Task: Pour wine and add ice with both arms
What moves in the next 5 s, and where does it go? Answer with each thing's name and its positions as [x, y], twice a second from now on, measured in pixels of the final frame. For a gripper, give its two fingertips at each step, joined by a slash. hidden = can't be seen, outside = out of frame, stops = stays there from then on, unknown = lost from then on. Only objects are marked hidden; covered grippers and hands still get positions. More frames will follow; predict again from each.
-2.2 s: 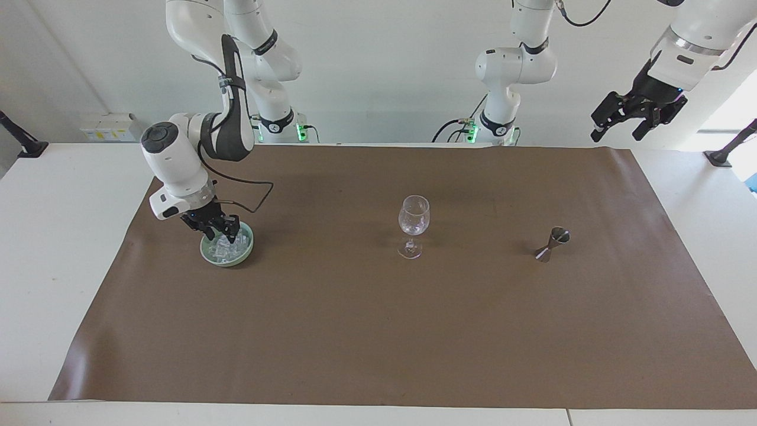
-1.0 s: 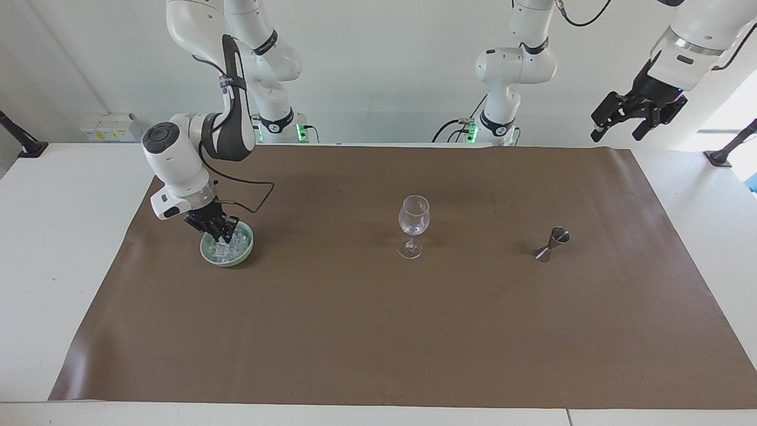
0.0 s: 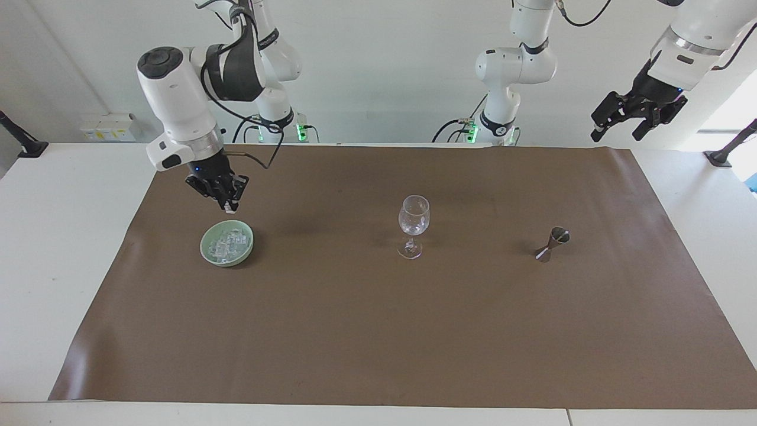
clear ice cube: [229, 209] [289, 189] [358, 178] [397, 187] [414, 192] [415, 198] [415, 208] [413, 222] stops
robot's right gripper: [225, 208]/[234, 209] [287, 186]/[295, 187] [356, 175]/[364, 176] [393, 185]/[401, 185] [411, 191]/[418, 191] [411, 197]/[418, 197] [411, 205]/[419, 205] [408, 198]/[434, 199] [397, 194]/[431, 195] [334, 188]/[371, 192] [300, 173]/[338, 179]

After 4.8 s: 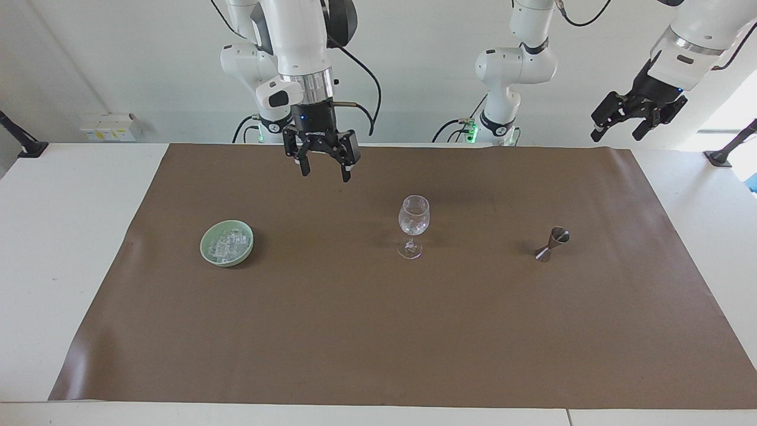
robot's right gripper: [308, 174]/[345, 180] [256, 168]/[295, 176] [188, 145]/[230, 151] [173, 134]/[214, 141] [168, 124]/[209, 129] stops

